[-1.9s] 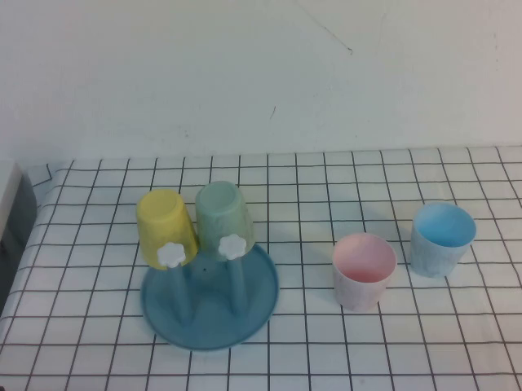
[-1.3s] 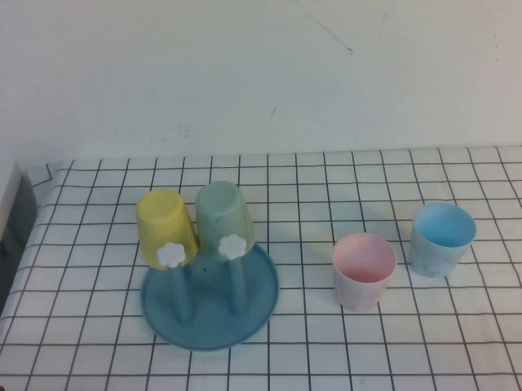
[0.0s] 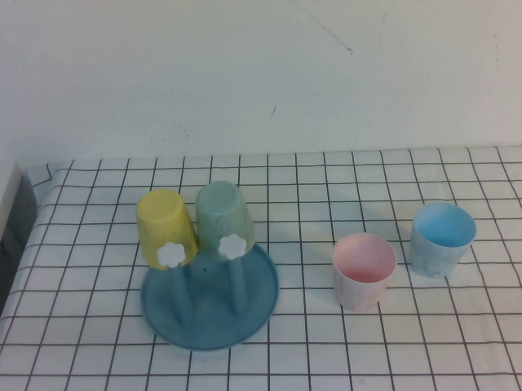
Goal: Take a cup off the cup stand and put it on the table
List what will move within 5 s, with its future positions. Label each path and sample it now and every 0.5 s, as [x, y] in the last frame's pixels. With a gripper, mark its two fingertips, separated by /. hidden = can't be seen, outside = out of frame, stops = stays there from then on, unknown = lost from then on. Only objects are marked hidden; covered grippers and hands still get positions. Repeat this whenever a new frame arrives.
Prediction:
green cup: [224, 220] [224, 220] [224, 220] [224, 220] [224, 220] [224, 220] [224, 220] [225, 222] [239, 195] [323, 129] [434, 102]
blue cup stand: [210, 285] [210, 285] [210, 285] [210, 285] [210, 285] [210, 285] [210, 285] [210, 285] [218, 278] [230, 268] [230, 268]
yellow cup: [166, 229] [166, 229] [166, 229] [166, 229] [166, 229] [166, 229] [166, 229] [166, 230] [176, 226] [187, 219] [184, 220]
robot's left gripper: outside outside outside [32, 270]/[32, 270] [121, 179]/[128, 180] [182, 176]/[228, 186] [208, 178]/[250, 197] [202, 197]/[243, 215] [205, 185]/[242, 202] [296, 98]/[337, 100] [424, 105]/[473, 98]

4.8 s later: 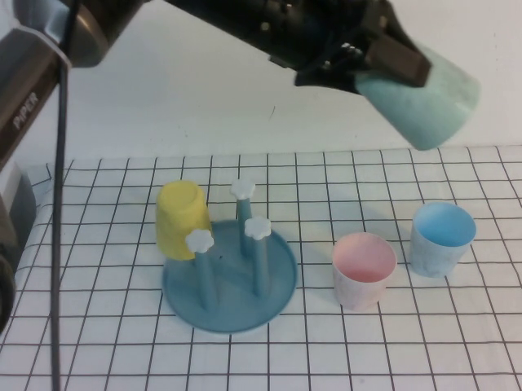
green cup: [420, 96] [454, 112] [487, 127] [520, 143] hidden hidden hidden [520, 290] [475, 308] [467, 308] [458, 307]
robot's left gripper: [376, 88]/[420, 78] [439, 125]/[489, 119] [493, 116]/outside outside outside outside [379, 105]/[382, 106] [293, 183]/[293, 183] [228, 353]/[228, 353] [234, 345]/[234, 345] [243, 308]/[243, 309]
robot's right gripper: outside outside outside outside outside outside outside outside [476, 331]/[477, 328] [460, 328]/[461, 326] [443, 312]/[451, 299]

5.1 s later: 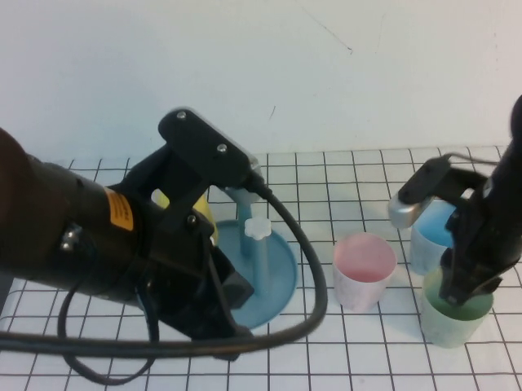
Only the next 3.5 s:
robot's left gripper: [240, 293]/[241, 293] [189, 248]/[189, 248] [161, 281]/[161, 281] [160, 295]/[161, 295] [153, 294]/[153, 295] [6, 331]/[7, 331] outside outside
robot's right gripper: [448, 298]/[456, 285] outside outside outside outside outside outside outside

